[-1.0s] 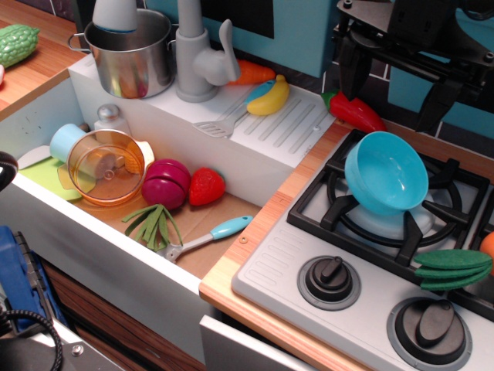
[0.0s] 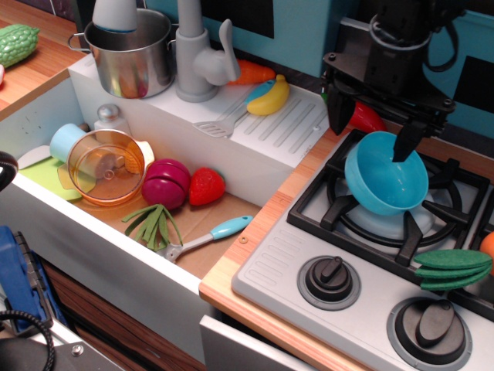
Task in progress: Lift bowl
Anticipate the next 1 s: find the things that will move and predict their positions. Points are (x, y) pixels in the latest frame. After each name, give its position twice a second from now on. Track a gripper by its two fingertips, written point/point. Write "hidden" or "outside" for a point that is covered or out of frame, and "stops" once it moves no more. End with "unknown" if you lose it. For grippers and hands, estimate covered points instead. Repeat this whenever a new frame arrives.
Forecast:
blue bowl: (386, 173) (390, 169) (398, 162)
black gripper: (337, 134)/(398, 162) (344, 152)/(375, 165) (347, 153)/(364, 161)

